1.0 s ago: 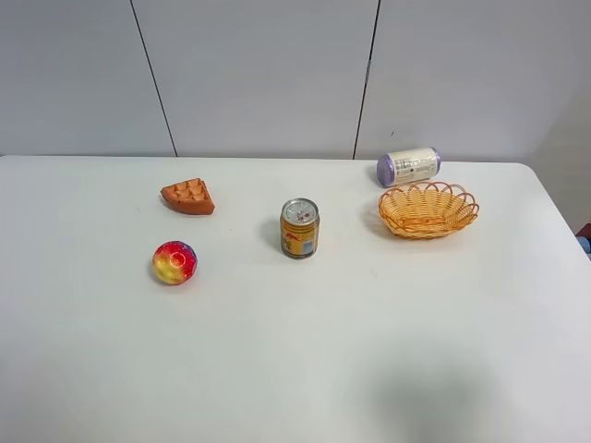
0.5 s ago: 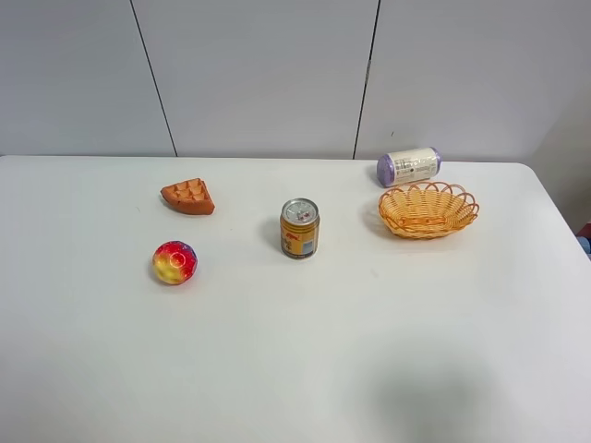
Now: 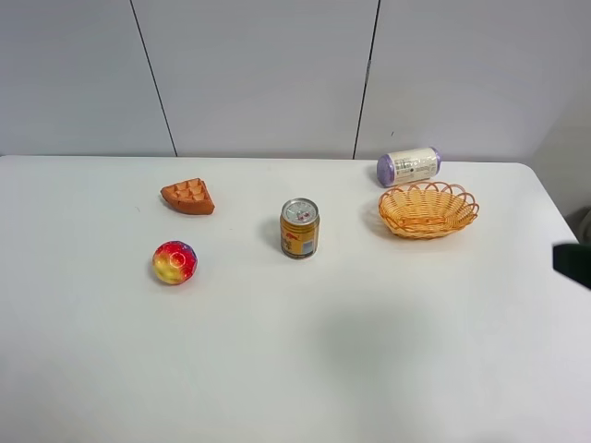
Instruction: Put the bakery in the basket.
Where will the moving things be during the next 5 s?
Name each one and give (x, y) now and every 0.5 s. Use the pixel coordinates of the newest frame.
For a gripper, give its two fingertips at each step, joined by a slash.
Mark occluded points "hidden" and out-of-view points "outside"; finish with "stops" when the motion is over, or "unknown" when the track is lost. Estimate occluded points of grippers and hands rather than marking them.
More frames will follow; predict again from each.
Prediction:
brown waffle wedge: (189, 197) (189, 197) (189, 197) (189, 197) (189, 197) (189, 197) (189, 197) (188, 197) (178, 173) (241, 132) (303, 92)
black robot gripper: outside (315, 90)/(309, 72) (236, 139)/(228, 115) (181, 180)/(170, 151) (184, 197)/(173, 169) (187, 213)/(177, 187) (189, 226)/(179, 201) (179, 219)/(182, 205) (168, 194)/(172, 180) (234, 145)/(237, 131) (299, 97)/(302, 83)

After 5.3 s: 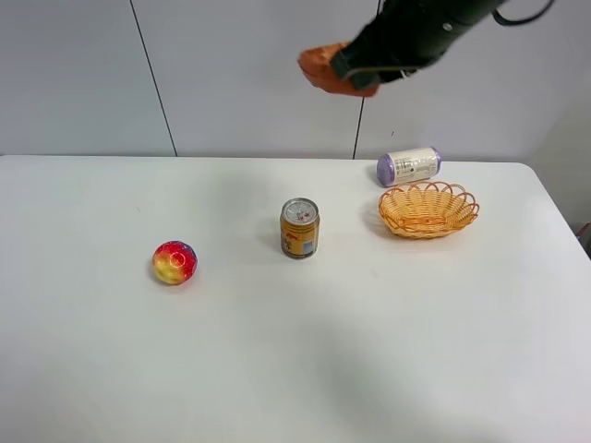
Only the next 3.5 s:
brown waffle wedge: (338, 69) (459, 180) (470, 188) (431, 200) stops
black robot gripper: (336, 70)/(338, 55) (454, 192)/(457, 178) (456, 202)/(460, 189) (415, 216)/(421, 203) (429, 204)/(428, 190) (446, 191)/(437, 175) (462, 178)/(445, 161) outside

